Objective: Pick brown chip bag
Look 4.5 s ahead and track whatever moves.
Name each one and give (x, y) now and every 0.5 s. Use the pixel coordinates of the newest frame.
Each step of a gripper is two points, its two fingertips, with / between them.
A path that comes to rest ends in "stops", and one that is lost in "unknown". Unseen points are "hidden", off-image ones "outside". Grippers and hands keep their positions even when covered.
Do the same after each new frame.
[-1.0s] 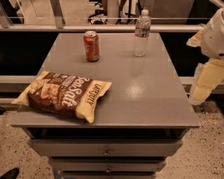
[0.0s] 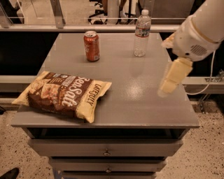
brown chip bag: (63, 95) (63, 95) (63, 95) (63, 95) (63, 95) (62, 94) (68, 90) (78, 80) (89, 63) (85, 50)
robot gripper with yellow fingers: (162, 95)/(163, 45) (130, 88)/(134, 48) (96, 85)/(105, 53) (80, 90)/(92, 63) (69, 95)/(81, 72) (67, 95)/(75, 80) (72, 92)/(78, 83) (81, 82)/(84, 77) (90, 65)/(92, 60) (88, 51)/(90, 47)

